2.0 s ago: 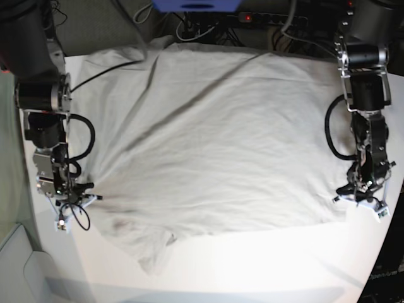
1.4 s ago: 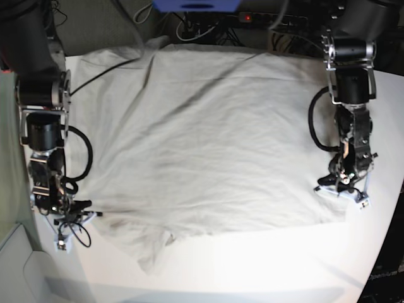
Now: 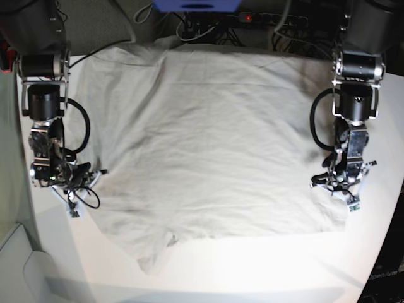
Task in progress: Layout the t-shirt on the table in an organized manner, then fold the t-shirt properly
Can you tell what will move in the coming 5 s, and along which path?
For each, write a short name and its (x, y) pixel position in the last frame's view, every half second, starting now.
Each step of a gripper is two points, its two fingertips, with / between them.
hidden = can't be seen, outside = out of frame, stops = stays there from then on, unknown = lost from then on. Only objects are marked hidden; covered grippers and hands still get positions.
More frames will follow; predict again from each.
light grey t-shirt: (207, 145) (207, 148) (207, 149) (207, 149) (207, 151) (207, 154) (207, 156) (208, 156) (212, 158) stops
robot's left gripper: (341, 182)/(341, 182) (345, 183)/(345, 183) (350, 199)/(350, 199) (337, 179)/(337, 179) (339, 170)/(339, 170) (339, 182)/(339, 182) (337, 188)/(336, 188) (339, 151)/(339, 151) (349, 155)/(349, 155) (345, 158)/(345, 158) (336, 169)/(336, 169)
robot's right gripper: (91, 184)/(90, 184) (89, 192)/(87, 192) (78, 206)/(76, 207) (82, 192)/(80, 192) (90, 177)/(89, 177) (81, 194)/(79, 194) (73, 210)/(71, 210) (81, 170)/(79, 170) (80, 170)/(79, 170) (67, 174)/(66, 174) (59, 185)/(58, 185)

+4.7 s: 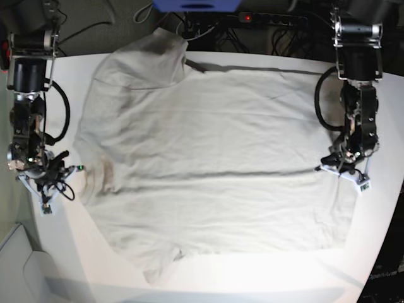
robot's left gripper: (339, 163)/(339, 163) (344, 160)/(342, 161) (387, 116)/(369, 126) (403, 91)/(373, 97) (392, 81)/(364, 88) (376, 91)/(354, 97) (366, 94)/(364, 94) stops
robot's right gripper: (64, 187)/(63, 187) (67, 174)/(65, 174) (77, 138)/(65, 143) (82, 103)/(63, 110) (84, 95)/(66, 102) (84, 95)/(65, 101) (88, 81)/(69, 87) (105, 64)/(86, 69) (125, 60)/(107, 65) (128, 58)/(109, 63) (120, 61)/(118, 61)

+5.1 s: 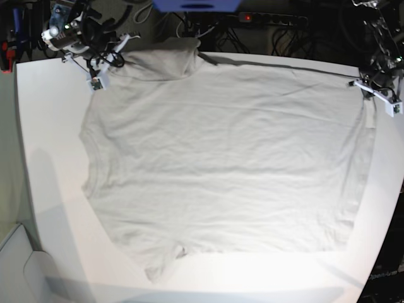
light grey t-shirt: (217, 157) (218, 157) (218, 164) (219, 170) (219, 175) (219, 178) (219, 179) stops
robot's left gripper: (366, 94)/(364, 95) (367, 99)/(365, 99) (374, 100)/(372, 101) (374, 112)/(373, 113) (374, 139)/(372, 140) (366, 147)/(364, 148) (367, 151)/(365, 152) (382, 146)/(350, 153) stops
robot's right gripper: (119, 61)/(119, 61) (113, 81)/(113, 81) (97, 114)/(97, 114) (97, 131)/(96, 131) (98, 136)/(97, 136) (97, 141)/(96, 141) (107, 144)/(107, 145) (107, 139)/(92, 144) (123, 106)/(108, 111) (131, 95)/(116, 100) (137, 95)/(136, 95)

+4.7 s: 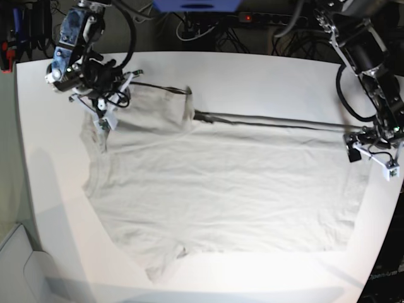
light grey t-shirt: (219, 179) (221, 182) (222, 185) stops
robot's left gripper: (382, 147)/(351, 155) (384, 147)/(353, 155) (390, 143)/(359, 153) (402, 149)/(370, 158) (401, 145)/(370, 154) outside/(373, 149) outside/(375, 132) outside/(374, 131) (400, 122)/(370, 129) stops
robot's right gripper: (129, 95)/(127, 95) (130, 108)/(129, 108) (121, 170)/(120, 170) (127, 194)/(126, 195) (130, 205)/(129, 205) (134, 184)/(116, 189) (109, 143)/(88, 152) (106, 124)/(85, 132) (109, 117)/(99, 121) (105, 122)/(104, 122) (105, 126)/(104, 127)

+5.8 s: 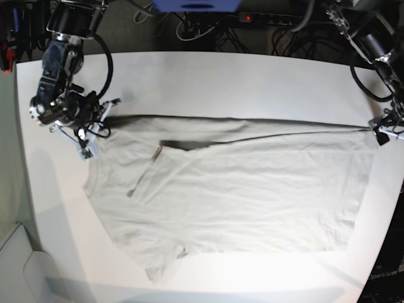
robot's left gripper: outside/(380, 137) outside/(380, 136) (403, 116)/(377, 134) (397, 114)/(372, 133) (393, 120)/(369, 140) (390, 138)/(366, 160) (402, 127)/(376, 146) (402, 123)/(377, 142) outside/(383, 140) (402, 121)/(377, 140) (390, 132)/(364, 152)

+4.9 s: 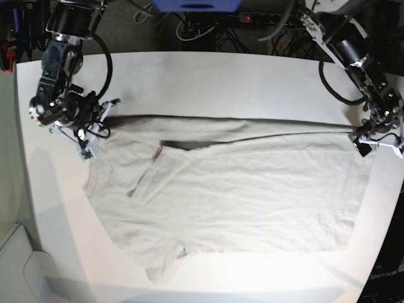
robot's left gripper: (390, 130)/(365, 151) outside/(381, 150) (395, 130)/(365, 140) (386, 128)/(377, 131) (390, 130)/(374, 135) (388, 132)/(369, 139) (397, 134)/(379, 142) (394, 131)/(376, 139) (394, 131)/(376, 139) (398, 134)/(380, 142) (392, 130)/(374, 138)

